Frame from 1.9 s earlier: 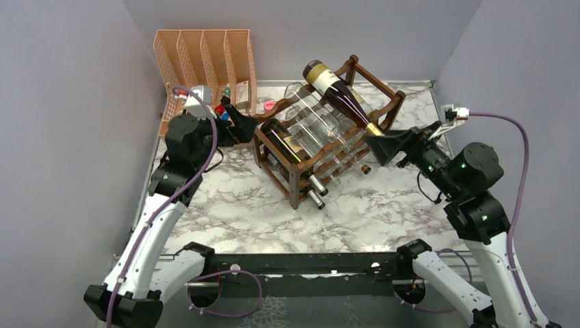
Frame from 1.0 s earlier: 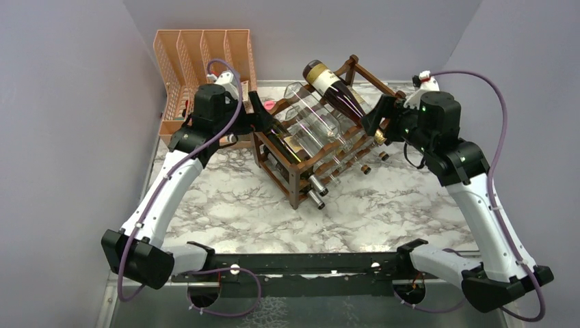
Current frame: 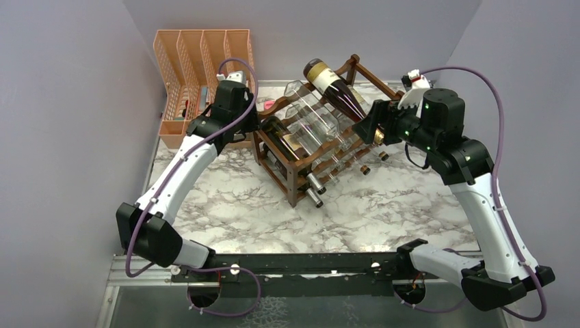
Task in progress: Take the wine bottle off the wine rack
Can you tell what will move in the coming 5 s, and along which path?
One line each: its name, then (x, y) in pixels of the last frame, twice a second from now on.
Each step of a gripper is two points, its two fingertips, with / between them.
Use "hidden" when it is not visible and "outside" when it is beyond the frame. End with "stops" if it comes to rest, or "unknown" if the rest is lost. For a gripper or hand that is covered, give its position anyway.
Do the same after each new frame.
dark wine bottle with gold foil: (339, 93) (340, 92) (340, 92) (340, 92) (340, 92) (340, 92) (340, 92) (340, 92) (341, 92) (344, 93) (351, 86)
robot's left gripper: (248, 122)/(259, 120) (245, 111)/(256, 110) (232, 105)/(260, 104) (246, 110)/(271, 112) (252, 117)/(277, 121) (252, 121)/(277, 125) (252, 123)/(276, 128) (252, 123)/(276, 128) (252, 125)/(276, 129) (253, 130)/(277, 134) (268, 123)/(290, 135)
robot's right gripper: (354, 126)/(380, 123) (347, 120)/(374, 117) (352, 120)/(380, 117) (350, 123)/(375, 118) (333, 101)/(357, 94) (327, 91)/(350, 81) (324, 93)/(347, 82) (322, 95)/(343, 85) (323, 95)/(343, 87) (325, 94)/(345, 90) (334, 81)/(348, 90)

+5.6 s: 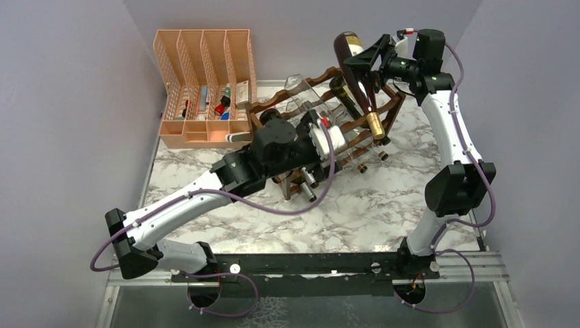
dark wine bottle with gold foil: (358, 76) (362, 87) (362, 98) (364, 106) (366, 109) (365, 113) (359, 118) (358, 121) (364, 122) (372, 124) (374, 134)
robot's left gripper: (327, 129)/(342, 161) (354, 126)/(358, 155) (393, 135)/(391, 154) (402, 134)/(400, 145) (405, 134)/(402, 142) (403, 130)/(403, 139) (399, 122)/(401, 131) (396, 127)/(398, 136) (406, 115)/(410, 125) (420, 93)/(428, 104) (437, 91)/(446, 105)
robot's right gripper: (345, 62)/(349, 80) (351, 72)/(352, 90) (348, 85)/(349, 104) (352, 93)/(352, 112) (353, 96)/(352, 114) (352, 101)/(352, 120) (349, 105)/(350, 125) (366, 88)/(368, 108) (376, 79)/(383, 95) (387, 65)/(401, 79) (397, 59)/(417, 69)

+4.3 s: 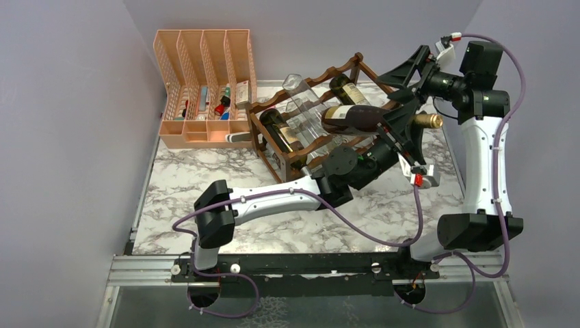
dark wine bottle with gold foil: (372, 120) (373, 130) (358, 140) (276, 153) (230, 156) (208, 153) (186, 149) stops
robot's left gripper: (418, 98)/(424, 109) (431, 87)/(440, 100) (392, 95)/(404, 109) (263, 87)/(280, 94) (243, 127)/(257, 132) (230, 118)/(242, 120) (173, 127)/(183, 125) (166, 117)/(176, 114) (161, 115)/(173, 111) (142, 105)/(173, 93) (171, 78)/(206, 77)
robot's right gripper: (378, 79)/(388, 95) (396, 58)/(414, 69) (397, 59)/(417, 67) (370, 70)/(386, 73) (352, 73)/(366, 75) (349, 79)/(363, 82) (349, 83)/(362, 85) (347, 92)/(361, 94) (341, 101)/(354, 103) (314, 113)/(333, 109) (309, 114)/(336, 104)

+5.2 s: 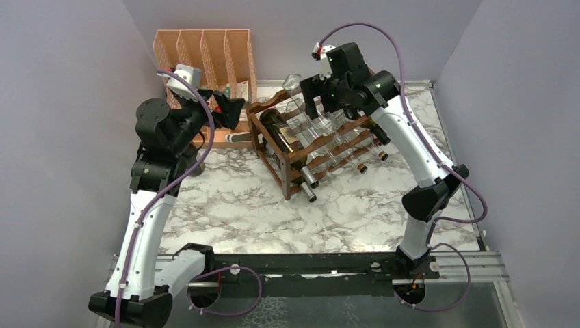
clear glass bottle: (314, 108) (314, 108) (313, 108) (313, 106) (324, 98) (324, 99) (324, 101) (325, 104) (326, 106) (322, 107) (303, 106)
robot's left gripper: (213, 90)/(242, 98) (228, 111)/(254, 121) (230, 115)/(255, 125) (235, 117)/(260, 126) (253, 121)/(275, 134) (301, 125)/(317, 157) (341, 132)/(341, 158) (356, 130)/(354, 142) (363, 129)/(360, 136) (364, 127)/(362, 133) (348, 112)/(350, 119)
robot's right gripper: (307, 112)/(333, 100) (294, 112)/(318, 103) (297, 109)/(315, 105) (299, 108)/(313, 107) (314, 96)/(323, 101) (316, 96)/(321, 103) (317, 101)/(321, 109) (318, 103)/(322, 111) (320, 105)/(324, 113) (326, 100)/(331, 111) (355, 77)/(361, 87)

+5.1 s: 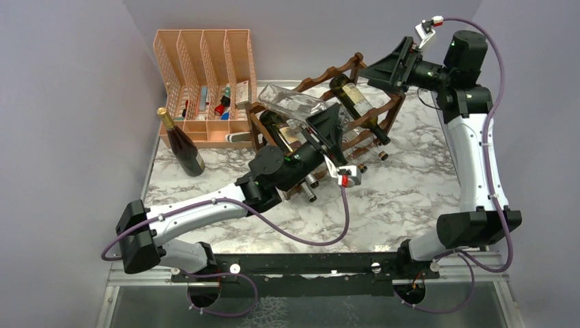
clear glass bottle: (298, 106) (275, 109) (229, 132) (218, 142) (214, 145) (210, 146) (208, 146) (208, 146) (208, 146) (208, 146) hidden
robot's left gripper: (340, 104)/(344, 113) (278, 76)/(290, 85) (228, 95)/(240, 98) (214, 119)/(224, 120) (210, 116)/(220, 117) (203, 119)/(212, 118) (190, 117)/(213, 114) (182, 112)/(213, 108) (184, 95)/(220, 96) (236, 114)/(261, 116) (248, 113)/(271, 110)
robot's right gripper: (359, 74)/(366, 83) (359, 78)/(368, 86) (358, 88)/(367, 94) (357, 97)/(366, 105) (356, 106)/(364, 114) (354, 114)/(363, 121) (354, 116)/(364, 122) (354, 123)/(366, 127) (359, 137)/(375, 139) (363, 151)/(381, 151) (364, 151)/(383, 151)

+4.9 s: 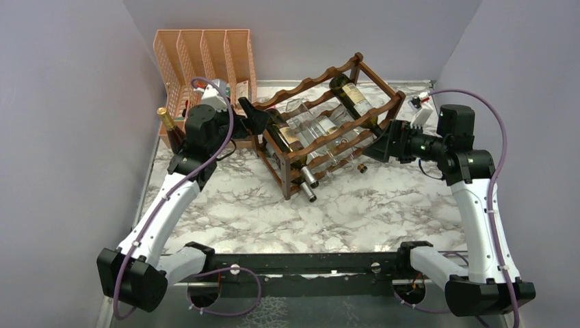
wooden wine rack: (324, 126) (324, 126) (331, 122) (338, 118) (344, 113) stops
robot's left gripper: (246, 116)/(269, 113) (248, 108)/(271, 103) (255, 97)/(277, 90) (267, 87)/(288, 79) (271, 80)/(292, 73) (255, 71)/(282, 75) (266, 111)/(290, 127) (250, 120)/(279, 135) (251, 121)/(280, 135) stops
robot's right gripper: (364, 151)/(383, 151) (364, 151)/(383, 151) (364, 151)/(383, 151) (363, 154)/(382, 154) (364, 154)/(384, 156) (362, 159)/(382, 162) (346, 170)/(356, 175) (326, 173)/(336, 176) (321, 166)/(332, 168) (315, 163)/(324, 162) (309, 158)/(317, 158)

